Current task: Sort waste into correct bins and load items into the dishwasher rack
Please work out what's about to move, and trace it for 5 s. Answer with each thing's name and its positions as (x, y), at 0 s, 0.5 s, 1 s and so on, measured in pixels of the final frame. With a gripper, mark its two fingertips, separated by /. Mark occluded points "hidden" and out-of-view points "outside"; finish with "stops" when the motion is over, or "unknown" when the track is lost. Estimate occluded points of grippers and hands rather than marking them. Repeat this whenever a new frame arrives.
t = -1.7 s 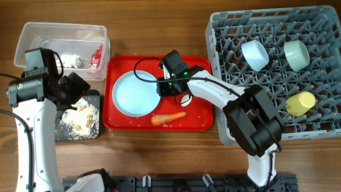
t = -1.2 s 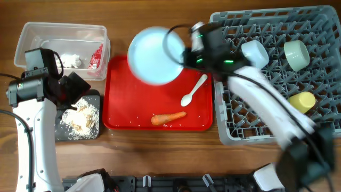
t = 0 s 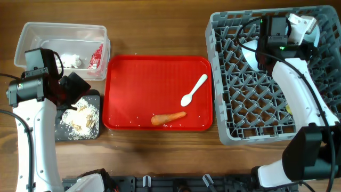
light blue plate: (306, 36) (315, 36) (293, 41) hidden hidden (270, 50) stops
robot's left gripper: (62, 111)/(83, 89) (62, 111)/(83, 89) (62, 111)/(83, 89) (62, 112)/(83, 89) (72, 106)/(94, 86) stops
robot's right gripper: (314, 50)/(315, 50) (322, 45)/(322, 45) (300, 47)/(301, 47) (250, 64)/(270, 60) (230, 60)/(247, 57) (239, 51)/(241, 50) (239, 55)/(241, 55) (269, 49)/(270, 49) (251, 56)/(259, 57) (188, 83)/(201, 83) (176, 100)/(191, 106)

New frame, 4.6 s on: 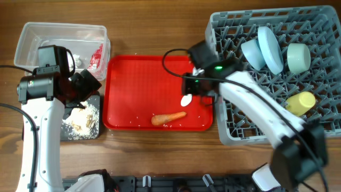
white plastic spoon: (194, 91) (194, 91) (193, 91) (194, 90) (194, 90) hidden hidden (226, 86) stops
orange carrot: (168, 118) (168, 118) (168, 118) (168, 118) (168, 118) (168, 118) (168, 118) (168, 118) (168, 118) (166, 117) (142, 96)
robot's left gripper: (72, 106)/(95, 86) (72, 106)/(95, 86) (72, 106)/(95, 86) (72, 106)/(95, 86) (72, 106)/(95, 86) (76, 104)/(99, 84) (117, 99)/(143, 89) (156, 104)/(179, 116) (157, 110)/(176, 125) (162, 117)/(165, 119) (143, 93)/(145, 94)
robot's right gripper: (182, 90)/(196, 92) (177, 98)/(191, 105) (182, 98)/(190, 102) (183, 96)/(184, 96) (185, 97)/(185, 97) (229, 85)/(229, 85) (224, 97)/(231, 96) (238, 89)/(251, 90) (269, 88)/(287, 97) stops

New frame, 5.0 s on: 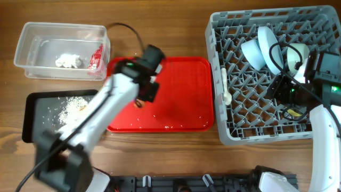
orange carrot: (142, 96) (55, 97) (57, 118) (56, 123) stops
robot's left gripper: (143, 93)/(145, 94) (44, 100)/(45, 98) (56, 123)/(58, 119) (55, 123)/(65, 105) (106, 89)/(131, 83) (107, 113)/(134, 109) (88, 122)/(118, 122) stops
robot's right gripper: (268, 90)/(287, 99) (268, 89)/(287, 99) (269, 89)/(286, 99) (264, 87)/(282, 97) (213, 83)/(235, 80) (220, 90)/(245, 89) (239, 105)/(268, 103) (239, 107)/(268, 105) (245, 112)/(275, 110) (235, 99)/(263, 96) (233, 100)/(262, 95)

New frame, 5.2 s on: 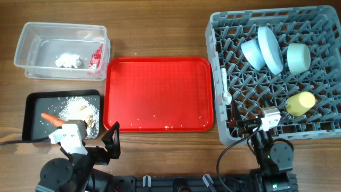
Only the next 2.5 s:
robot's left gripper: (87, 122)/(117, 123) (84, 124)/(114, 123) (80, 103)/(110, 101) (90, 101)/(118, 102) stops

